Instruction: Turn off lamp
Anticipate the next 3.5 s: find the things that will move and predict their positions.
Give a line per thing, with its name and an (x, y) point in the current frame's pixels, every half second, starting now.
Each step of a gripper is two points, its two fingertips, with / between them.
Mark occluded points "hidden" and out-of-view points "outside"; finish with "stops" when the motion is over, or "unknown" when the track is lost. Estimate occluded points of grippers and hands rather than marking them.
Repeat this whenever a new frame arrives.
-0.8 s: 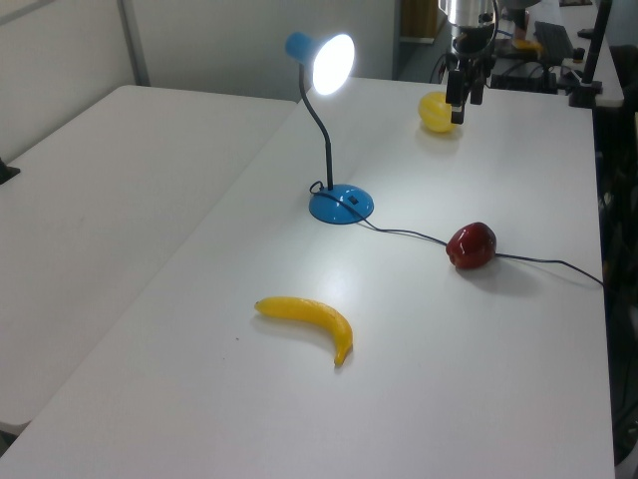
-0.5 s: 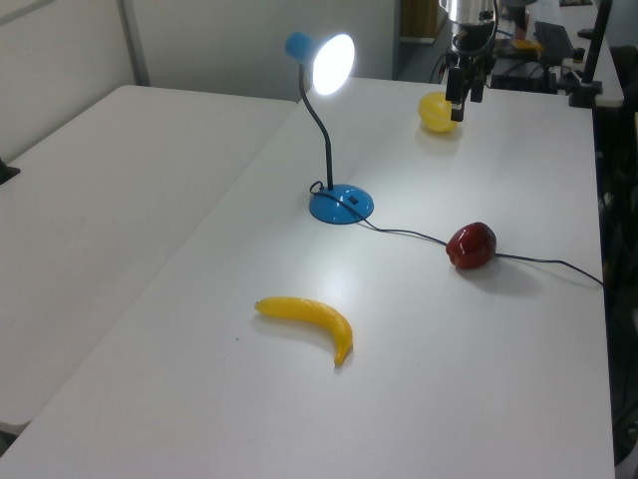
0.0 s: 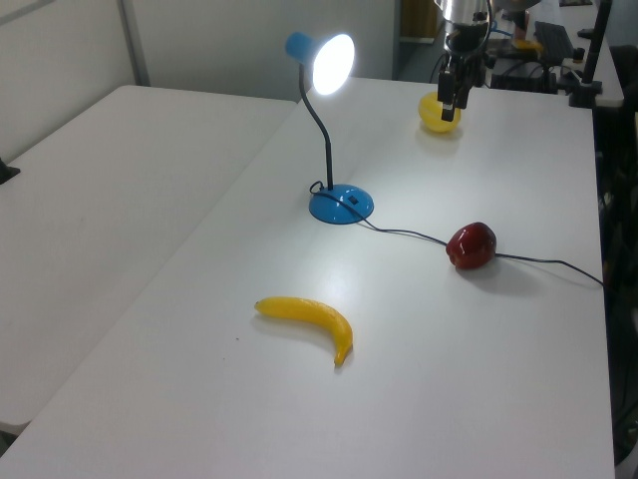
gripper: (462, 107)/(448, 120) (417, 132)/(416, 132) (383, 159)/(383, 159) (361, 182)/(360, 183) (354, 194)/(354, 194) (352, 199)/(351, 199) (353, 207)/(353, 207) (364, 210)/(364, 210)

